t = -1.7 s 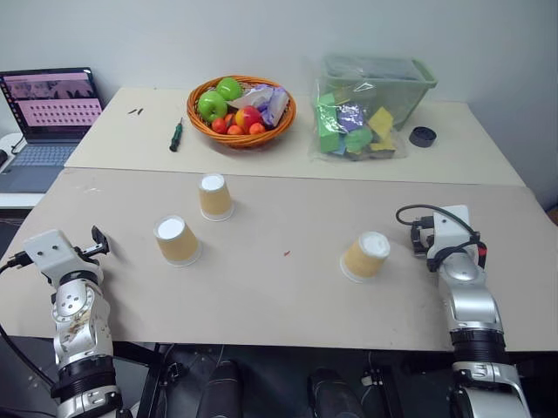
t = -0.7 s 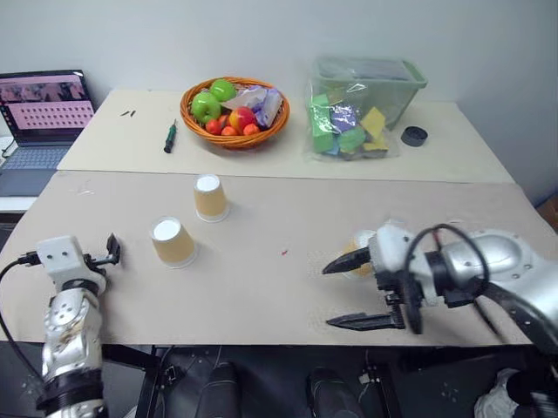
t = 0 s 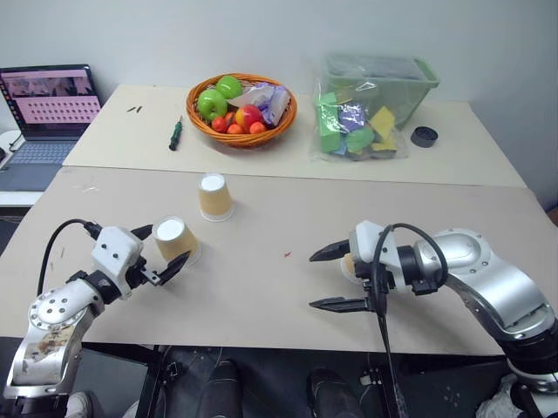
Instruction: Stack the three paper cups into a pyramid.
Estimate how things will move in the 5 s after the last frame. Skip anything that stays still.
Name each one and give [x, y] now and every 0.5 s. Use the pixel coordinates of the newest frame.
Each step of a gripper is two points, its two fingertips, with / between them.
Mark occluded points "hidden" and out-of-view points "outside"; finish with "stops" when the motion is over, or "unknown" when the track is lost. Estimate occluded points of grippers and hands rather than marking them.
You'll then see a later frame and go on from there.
brown paper cup: [177, 241] [202, 237] [228, 233] [257, 235] [286, 243] [286, 243] [286, 243] [286, 243] [286, 243] [288, 243] [294, 244]
brown paper cup: [218, 197] [218, 197] [218, 197] [218, 197] [218, 197] [218, 197] [220, 196] [226, 190] [228, 196] [238, 228] [257, 243]
left gripper: [157, 225]/[191, 251] [186, 217]/[216, 242] [216, 210]/[242, 233] [249, 209]/[272, 233] [265, 211]/[288, 238] [202, 195]/[234, 215] [191, 193]/[224, 201] [210, 172]/[241, 183] [213, 180]/[241, 191] [225, 213]/[252, 230] [248, 224]/[271, 247]
right gripper: [309, 259]/[309, 304] [311, 240]/[307, 285] [313, 221]/[305, 266] [314, 208]/[304, 253] [316, 206]/[304, 251] [324, 214]/[312, 254] [326, 212]/[314, 251] [328, 211]/[314, 250] [328, 212]/[315, 251] [331, 215]/[318, 255] [353, 196]/[336, 237]

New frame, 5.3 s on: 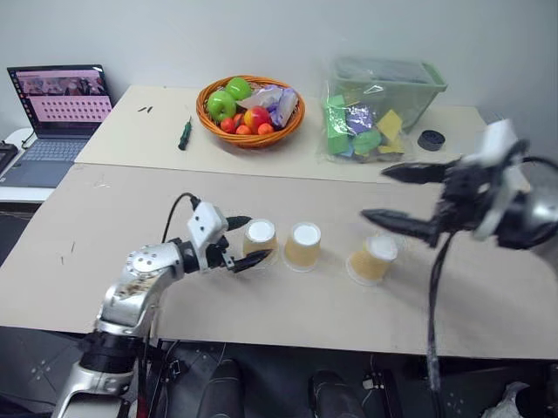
brown paper cup: [367, 259] [367, 259] [356, 252] [355, 252] [353, 251] [342, 230] [311, 176] [282, 204] [283, 212] stops
left gripper: [252, 219]/[273, 250] [233, 184]/[257, 217] [234, 181]/[259, 214] [235, 190]/[259, 224] [235, 210]/[254, 247] [238, 219]/[253, 258] [241, 222]/[256, 262] [243, 224]/[258, 263] [243, 222]/[258, 262] [223, 224]/[243, 258] [140, 228]/[175, 235]
right gripper: [381, 172]/[360, 212] [407, 249]/[395, 282] [369, 225]/[357, 259] [360, 225]/[348, 258] [354, 227]/[343, 253] [345, 202]/[332, 233] [314, 143]/[301, 183] [277, 171]/[274, 211] [276, 180]/[276, 223] [321, 137]/[330, 179] [407, 209]/[395, 215]

